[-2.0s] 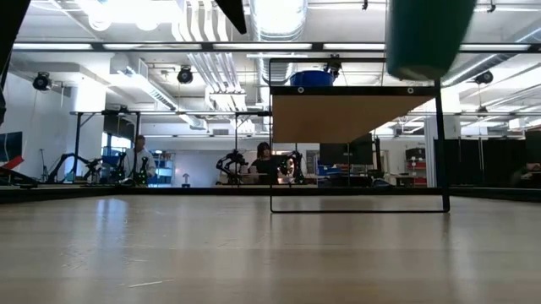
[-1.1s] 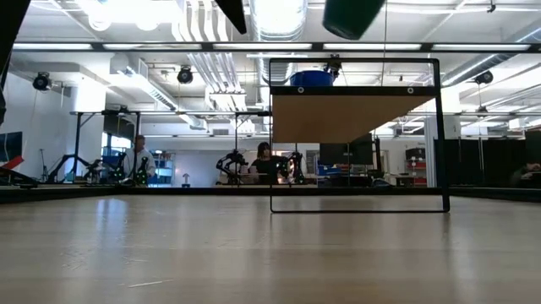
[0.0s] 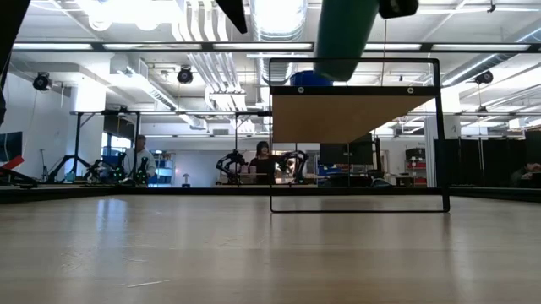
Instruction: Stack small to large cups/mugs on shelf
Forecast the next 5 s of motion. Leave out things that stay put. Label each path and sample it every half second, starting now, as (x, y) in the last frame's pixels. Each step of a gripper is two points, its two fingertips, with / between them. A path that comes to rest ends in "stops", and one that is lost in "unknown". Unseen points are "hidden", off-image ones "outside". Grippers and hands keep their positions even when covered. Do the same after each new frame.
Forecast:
large green cup: (345, 35) (332, 46) (331, 48) (335, 48) (338, 51) stops
robot's right gripper: (362, 24)/(362, 24) (350, 33)/(350, 33) (348, 37)/(348, 37) (350, 37)/(350, 37) (348, 34)/(351, 39) (336, 17)/(337, 22) (320, 37)/(320, 37) (311, 69)/(311, 69) (315, 74)/(315, 74) (317, 76)/(317, 76) (321, 75)/(321, 75)

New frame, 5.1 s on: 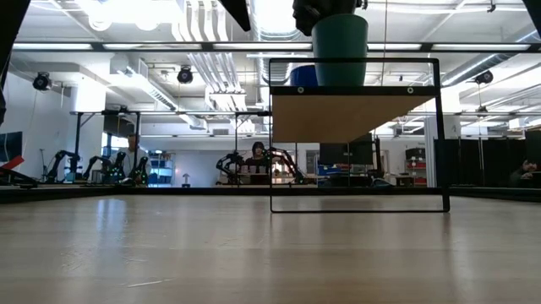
robot's left gripper: (247, 30)/(247, 30) (247, 30)/(247, 30) (237, 5)/(237, 5) outside outside outside (124, 3)/(124, 3) (127, 17)/(127, 17) (130, 52)/(130, 52) (130, 77)/(130, 77) (132, 78)/(132, 78)
robot's right gripper: (319, 74)/(320, 74) (320, 70)/(320, 70) (330, 9)/(330, 9) outside outside outside (427, 8)/(427, 8) (441, 4)/(441, 4) (436, 24)/(436, 24) (436, 82)/(436, 82) (486, 64)/(486, 64)

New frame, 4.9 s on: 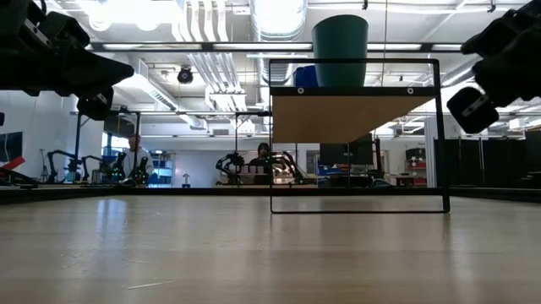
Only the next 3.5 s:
robot's right gripper: (475, 70)/(475, 70) (479, 69)/(479, 69) (480, 73)/(480, 73) (486, 45)/(486, 45) stops

